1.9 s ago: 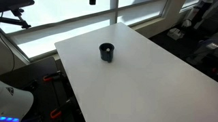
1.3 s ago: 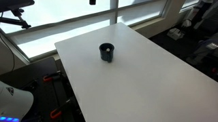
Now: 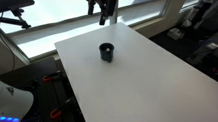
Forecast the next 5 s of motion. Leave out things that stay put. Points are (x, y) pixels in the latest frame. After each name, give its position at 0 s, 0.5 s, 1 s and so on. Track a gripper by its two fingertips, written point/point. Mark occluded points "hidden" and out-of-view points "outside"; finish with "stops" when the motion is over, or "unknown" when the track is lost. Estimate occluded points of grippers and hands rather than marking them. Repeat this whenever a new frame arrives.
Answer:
gripper: (102, 25)/(91, 15) (102, 24)/(91, 15) (117, 29)/(101, 22) (120, 32)/(103, 27) (123, 31)/(105, 26) (123, 30)/(107, 29) (121, 33)/(105, 32) (119, 36)/(105, 34) (118, 39)/(105, 38) (120, 38)/(107, 37) (116, 42)/(103, 41)

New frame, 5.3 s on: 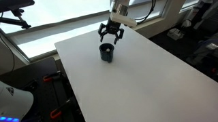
gripper: (114, 44)/(102, 42) (112, 46)/(100, 43) (111, 49)/(99, 45) (110, 50)/(100, 47) (109, 50)/(100, 47) (108, 50)/(101, 48) (105, 50)/(104, 49) (107, 50)/(102, 49) (112, 48)/(101, 45) (115, 48)/(104, 44) (115, 48)/(104, 45)

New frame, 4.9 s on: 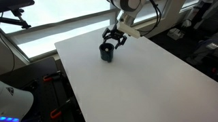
marker with white end: (107, 52) (105, 51) (104, 51) (104, 51) (104, 52) (104, 52) (104, 52) (104, 52) (103, 52) (102, 51) (101, 51)
gripper: (115, 48)/(104, 45) (112, 46)/(101, 43) (111, 46)/(99, 42) (113, 45)/(101, 41) (107, 39)/(95, 35) (105, 40)/(93, 36) (105, 41)/(93, 38) (105, 46)/(94, 43) (104, 49)/(93, 45) (103, 50)/(94, 46) (103, 50)/(95, 47)

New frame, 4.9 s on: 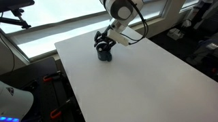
dark teal mug: (104, 52) (104, 52) (103, 53) (104, 53) (106, 53) (107, 54) stops
marker with white end: (101, 51) (100, 50) (104, 50) (105, 51) (108, 51) (108, 52) (108, 52) (110, 51) (110, 52) stops
gripper: (103, 50)/(95, 47) (101, 49)/(97, 48) (99, 49)/(99, 49) (102, 50)/(97, 48) (107, 50)/(96, 46) (108, 48)/(97, 44) (109, 47)/(97, 43) (108, 50)/(97, 46) (109, 49)/(97, 45) (109, 46)/(97, 42) (112, 50)/(99, 46)

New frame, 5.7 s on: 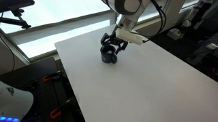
gripper: (116, 54)/(103, 51) (116, 54)/(104, 52) (114, 53)/(106, 52) (116, 52)/(105, 51) (115, 50)/(104, 49) (113, 50)/(104, 49) (114, 49)/(103, 48) (108, 48)/(97, 46) (107, 49)/(95, 47) stops

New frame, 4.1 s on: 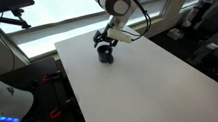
marker with white end: (106, 53) (105, 53) (105, 53) (103, 53) (101, 53) stops
gripper: (107, 50)/(96, 47) (107, 50)/(96, 48) (106, 51)/(95, 48) (105, 52)/(94, 50) (102, 53)/(96, 51) (100, 53)/(97, 52) (102, 53)/(96, 52) (105, 53)/(93, 50) (102, 53)/(95, 52) (100, 53)/(97, 52) (104, 53)/(95, 51)

